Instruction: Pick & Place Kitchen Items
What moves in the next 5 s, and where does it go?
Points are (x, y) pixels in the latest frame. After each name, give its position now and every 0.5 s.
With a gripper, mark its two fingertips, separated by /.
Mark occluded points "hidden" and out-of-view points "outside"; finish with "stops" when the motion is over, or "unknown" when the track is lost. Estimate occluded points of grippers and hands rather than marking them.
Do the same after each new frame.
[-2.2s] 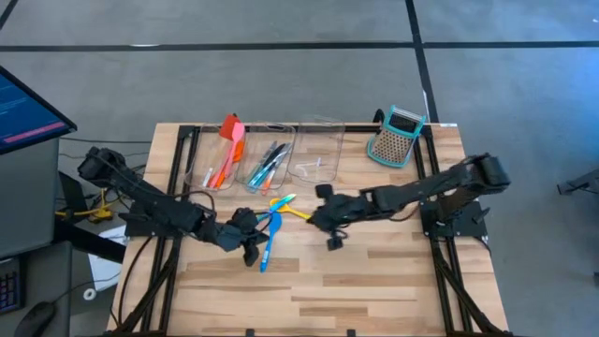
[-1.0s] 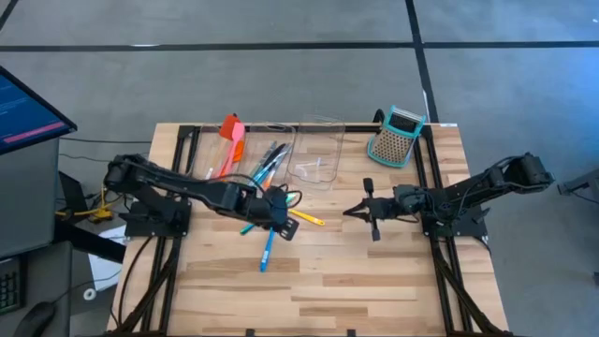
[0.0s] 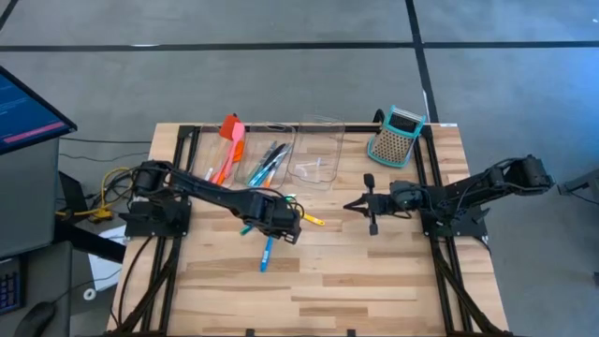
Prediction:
blue spoon: (271, 239) (271, 239) (271, 239) (271, 239) (271, 239) (270, 238) (270, 238) (274, 230) (285, 207) (299, 184) (313, 161)
robot's left gripper: (279, 231)/(279, 231) (277, 229)/(280, 230) (267, 230)/(273, 232) (268, 232)/(274, 233) (269, 233)/(274, 234) (270, 232)/(274, 233) (272, 236)/(273, 236) (277, 226)/(277, 226) (293, 201)/(293, 201) (290, 153)/(290, 153) (317, 148)/(317, 149)
robot's right gripper: (343, 207)/(343, 207) (343, 207)/(343, 207) (343, 208)/(343, 208) (343, 208)/(343, 208) (343, 208)/(343, 208) (343, 208)/(343, 208) (343, 208)/(343, 208) (343, 208)/(343, 208) (343, 208)/(343, 208) (341, 198)/(341, 198) (329, 175)/(329, 175)

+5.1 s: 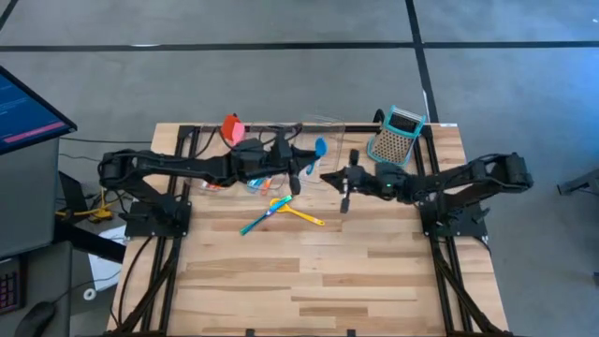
blue spoon: (316, 154) (316, 158) (321, 163) (322, 165) (323, 166) (333, 155) (319, 124) (316, 138) (314, 146) stops
robot's left gripper: (319, 154)/(319, 154) (318, 159)/(318, 160) (324, 164)/(324, 165) (325, 165)/(326, 166) (325, 163)/(326, 166) (307, 155)/(308, 159) (272, 178)/(272, 179) (254, 182)/(254, 182) stops
robot's right gripper: (320, 176)/(320, 176) (310, 186)/(313, 172) (309, 178)/(313, 162) (310, 172)/(310, 170) (311, 171)/(312, 170) (322, 162)/(322, 161) (313, 133)/(314, 132) (309, 144)/(310, 144) (310, 154)/(311, 153) stops

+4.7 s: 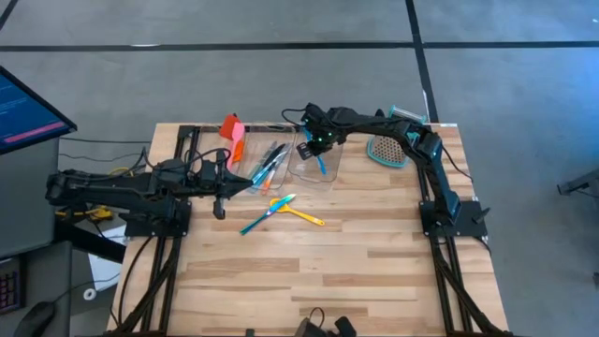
robot's left gripper: (254, 183)/(254, 183) (254, 183)/(254, 183) (254, 184)/(254, 184) (254, 184)/(254, 184) (254, 184)/(254, 184) (254, 184)/(254, 184) (254, 184)/(254, 184) (254, 184)/(254, 184) (253, 182)/(253, 182) (244, 161)/(244, 161) (251, 187)/(251, 187)
robot's right gripper: (312, 153)/(314, 152) (310, 152)/(312, 150) (310, 153)/(313, 151) (304, 152)/(311, 147) (305, 165)/(305, 160) (315, 170)/(315, 169) (345, 174)/(345, 174) (366, 186)/(366, 186) (364, 198)/(364, 198) (364, 198)/(364, 198) (363, 192)/(363, 192)

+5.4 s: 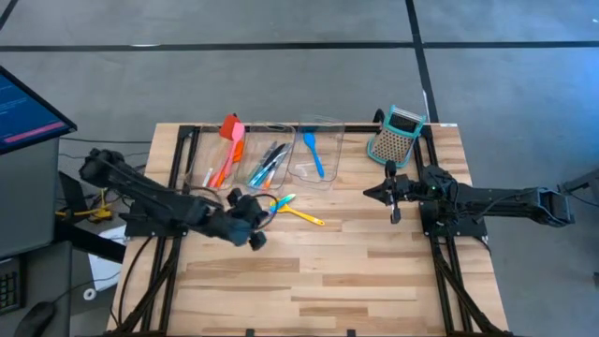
iridescent teal table knife: (268, 213) (268, 213) (268, 213) (268, 213) (268, 213) (268, 213) (269, 213) (266, 214) (264, 213) (265, 210) (265, 190)
robot's left gripper: (268, 212)/(268, 212) (269, 220)/(269, 220) (261, 210)/(266, 216) (260, 209)/(269, 217) (266, 208)/(274, 217) (266, 210)/(273, 217) (269, 214)/(270, 215) (268, 215)/(268, 216) (267, 208)/(267, 208) (268, 208)/(268, 208) (267, 191)/(267, 191)

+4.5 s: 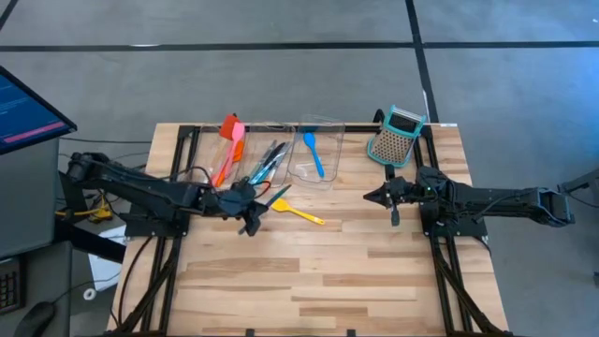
iridescent teal table knife: (265, 210) (265, 190) (263, 160) (263, 138) (270, 135) (270, 150) (267, 159) (267, 161) stops
robot's left gripper: (268, 208)/(268, 208) (267, 191)/(267, 191) (267, 160)/(267, 160) (269, 133)/(269, 133) (273, 136)/(273, 136) (272, 148)/(272, 148) (272, 157)/(272, 157) (270, 155)/(270, 155) (272, 149)/(274, 150) (273, 127)/(273, 128) (258, 155)/(258, 155)
robot's right gripper: (363, 196)/(363, 196) (363, 196)/(363, 196) (363, 194)/(363, 194) (363, 194)/(363, 194) (363, 194)/(363, 194) (363, 192)/(363, 192) (363, 190)/(363, 189) (363, 190)/(363, 189) (363, 190)/(363, 189) (363, 190)/(363, 189) (364, 182)/(364, 182)

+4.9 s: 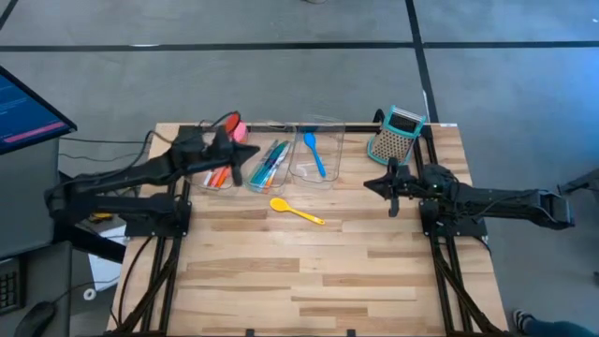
robot's left gripper: (261, 148)/(261, 148) (250, 171)/(250, 171) (247, 175)/(247, 176) (244, 180)/(244, 180) stops
robot's right gripper: (363, 183)/(363, 183) (358, 173)/(358, 173) (323, 178)/(323, 178) (306, 198)/(306, 198) (311, 214)/(311, 214) (304, 217)/(305, 214) (296, 219)/(301, 208) (292, 217)/(296, 207) (292, 215)/(295, 209) (296, 212)/(297, 211) (291, 196)/(292, 194)

